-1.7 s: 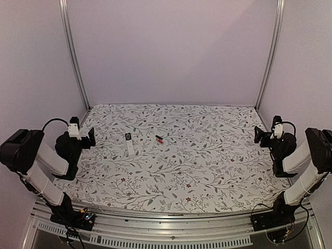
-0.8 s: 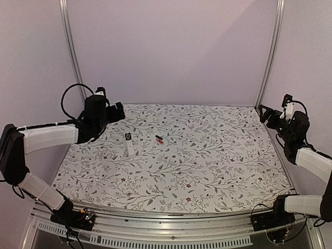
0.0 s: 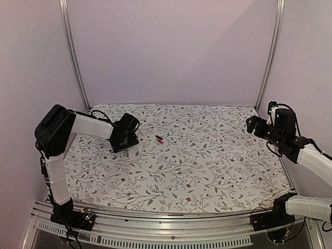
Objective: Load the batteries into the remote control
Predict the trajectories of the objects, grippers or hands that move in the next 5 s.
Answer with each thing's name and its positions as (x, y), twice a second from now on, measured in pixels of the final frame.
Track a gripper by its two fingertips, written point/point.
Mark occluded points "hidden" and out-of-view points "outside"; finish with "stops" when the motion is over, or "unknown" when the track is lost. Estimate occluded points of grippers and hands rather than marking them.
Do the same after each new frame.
white remote control: (130, 144) (130, 138) (134, 124) (150, 92) (158, 97) (161, 99) (168, 104) (175, 122) (175, 138) (171, 139) (170, 141)
white battery cover: hidden hidden hidden (155, 93) (162, 98) (165, 100) (172, 103) (178, 120) (177, 135) (174, 137) (172, 138)
robot's left gripper: (119, 147)/(133, 141) (122, 145)/(126, 143) (135, 111)/(140, 110) (155, 85)/(157, 89) (161, 89)/(161, 95) (164, 91)/(164, 97) (145, 75)/(155, 90) (145, 97)/(154, 125) (154, 121)/(158, 149) (164, 129)/(165, 148) (168, 134)/(168, 142)
robot's right gripper: (247, 120)/(264, 127) (249, 119)/(265, 126) (242, 109)/(257, 114) (194, 93)/(197, 76) (158, 130)/(158, 107) (155, 116)/(154, 112) (170, 108)/(174, 103) (181, 139)/(182, 131) (181, 148)/(181, 140) (177, 148)/(176, 140) (175, 150)/(175, 141)

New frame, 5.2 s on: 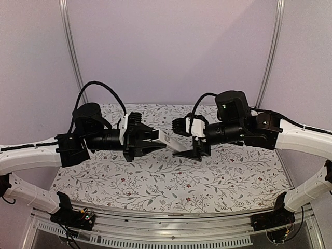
white remote control: (169, 142) (168, 131) (167, 120) (167, 111) (167, 104) (166, 109) (157, 101) (155, 109) (154, 122) (153, 134) (155, 139)
white battery cover: (171, 140) (170, 128) (170, 117) (169, 108) (170, 101) (169, 105) (160, 97) (163, 113) (166, 140) (169, 167) (169, 171)
robot's left gripper: (166, 136)/(166, 144) (160, 110)/(161, 116) (155, 102)/(154, 106) (155, 97)/(155, 100) (155, 94)/(154, 96) (152, 99)/(152, 100) (143, 91)/(143, 92) (138, 85)/(138, 87) (141, 107)/(142, 111) (145, 129)/(145, 136) (146, 130)/(146, 138)
robot's right gripper: (173, 155)/(174, 128) (184, 149)/(186, 109) (176, 151)/(179, 112) (172, 137)/(177, 111) (172, 123)/(176, 108) (175, 120)/(179, 111) (179, 128)/(185, 112) (185, 127)/(192, 110) (184, 135)/(191, 105) (163, 153)/(163, 128) (162, 150)/(161, 142)

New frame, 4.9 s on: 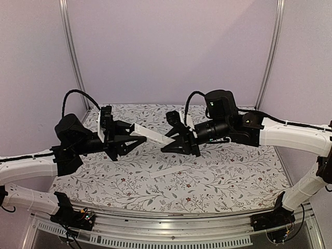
white remote control: (153, 136) (169, 158) (178, 182) (180, 189) stops
robot's left gripper: (146, 130)/(146, 138) (129, 111)/(136, 135) (123, 111)/(136, 125) (120, 110)/(134, 122) (115, 112)/(132, 115) (113, 133)/(129, 128) (115, 139)/(130, 134) (138, 128)/(150, 128) (152, 122)/(159, 132) (158, 132)/(158, 147) (160, 131)/(160, 144)
robot's right gripper: (162, 150)/(161, 142) (178, 166)/(179, 160) (190, 194)/(190, 188) (188, 198)/(188, 185) (175, 178)/(178, 165) (155, 126)/(163, 120) (156, 134)/(163, 130) (157, 139)/(162, 135) (167, 141)/(173, 137) (178, 143)/(185, 139) (181, 143)/(187, 139)

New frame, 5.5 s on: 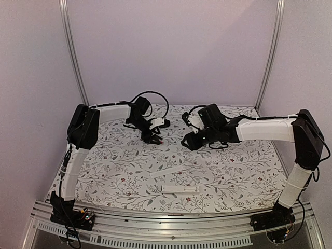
red battery: (160, 141) hidden hidden (151, 146) (151, 146) (151, 146) (151, 146) (152, 145) (166, 141) (176, 163) (178, 170)
robot's left gripper: (159, 135)/(159, 144) (163, 140)/(163, 147) (159, 142)/(160, 150) (150, 139)/(152, 149) (147, 141)/(149, 150) (148, 143)/(148, 151) (152, 145)/(152, 152) (152, 147)/(152, 148) (163, 132)/(163, 132) (177, 167)/(177, 168) (178, 170)/(178, 171)
robot's right gripper: (182, 143)/(189, 139) (183, 142)/(190, 138) (184, 141)/(191, 137) (186, 141)/(193, 137) (187, 143)/(195, 139) (189, 144)/(196, 140) (190, 145)/(197, 141) (191, 144)/(198, 139) (193, 135)/(201, 131) (198, 145)/(205, 142) (188, 164)/(193, 160)

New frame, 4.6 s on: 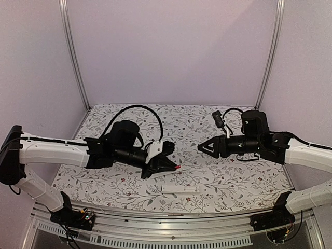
red battery: (176, 167) (178, 170) (179, 172) (181, 172) (186, 176) (191, 184) (192, 188) (192, 190) (190, 195) stops
robot's left gripper: (176, 168)/(176, 169) (178, 170)/(178, 171) (180, 172)/(180, 173) (180, 171)/(180, 172) (190, 173)/(191, 174) (190, 185)/(190, 186) (192, 188)/(192, 189) (192, 192)/(192, 192) (189, 196)/(189, 196) (192, 194)/(192, 195) (191, 193)/(191, 193)
robot's right gripper: (198, 148)/(204, 146) (187, 165)/(192, 161) (181, 172)/(185, 168) (181, 171)/(183, 169) (200, 161)/(205, 160) (211, 170)/(218, 170) stops

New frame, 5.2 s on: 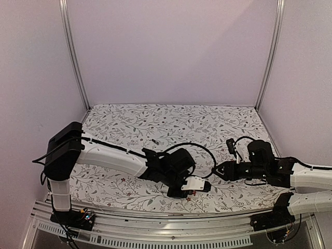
robot's left gripper: (191, 192)/(191, 193) (190, 187)/(189, 191) (191, 184)/(189, 194) (176, 160)/(180, 175) (148, 160)/(159, 172) (147, 158)/(159, 169) stops
robot's right gripper: (212, 170)/(218, 169) (212, 170)/(218, 169) (212, 171)/(217, 170) (202, 162)/(210, 158) (184, 187)/(191, 179) (186, 193)/(190, 188) (187, 195)/(190, 190) (187, 193)/(190, 189) (186, 195)/(189, 191) (186, 196)/(190, 189) (185, 195)/(190, 187)

